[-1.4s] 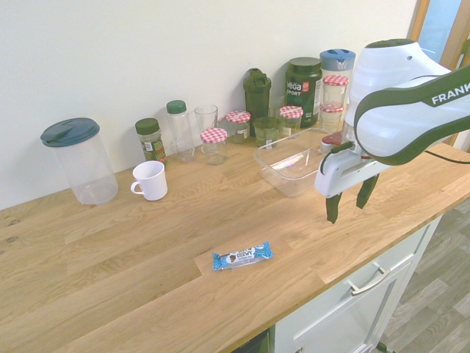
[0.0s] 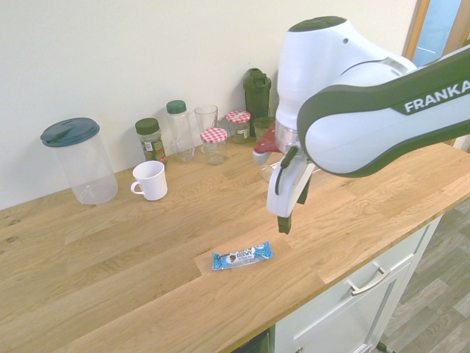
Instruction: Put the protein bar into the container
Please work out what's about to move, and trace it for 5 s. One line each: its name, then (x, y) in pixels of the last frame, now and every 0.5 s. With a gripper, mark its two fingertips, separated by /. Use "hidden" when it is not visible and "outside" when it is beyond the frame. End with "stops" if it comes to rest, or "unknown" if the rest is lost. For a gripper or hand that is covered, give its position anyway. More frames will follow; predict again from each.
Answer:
blue protein bar: (242, 257) (242, 257) (242, 257) (242, 257) (242, 257) (242, 255) (242, 251) (252, 220) (266, 181) (279, 163) (291, 160)
robot gripper: (284, 232)/(301, 203) (263, 246)/(275, 215) (242, 260)/(248, 227) (239, 269)/(244, 236) (237, 271)/(241, 238) (236, 266)/(240, 243) (237, 259)/(239, 243) (247, 226)/(251, 213) (260, 184)/(266, 173) (272, 166)/(279, 156) (285, 163)/(292, 154)

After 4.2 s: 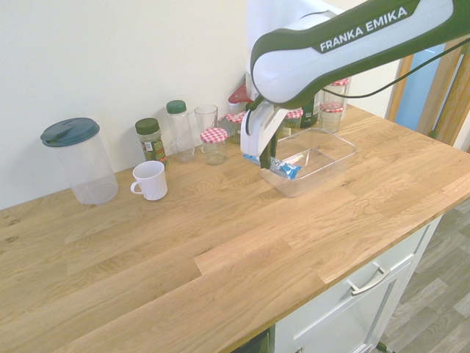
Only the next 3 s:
blue protein bar: (272, 165) (284, 162) (296, 159) (298, 159) (292, 163) (289, 167) (287, 172)
robot gripper: (265, 168)/(272, 157) (277, 165)/(284, 155) (290, 162)/(297, 154) (291, 163)/(299, 155) (286, 167)/(294, 158) (284, 171)/(291, 163) (283, 176)/(290, 169)

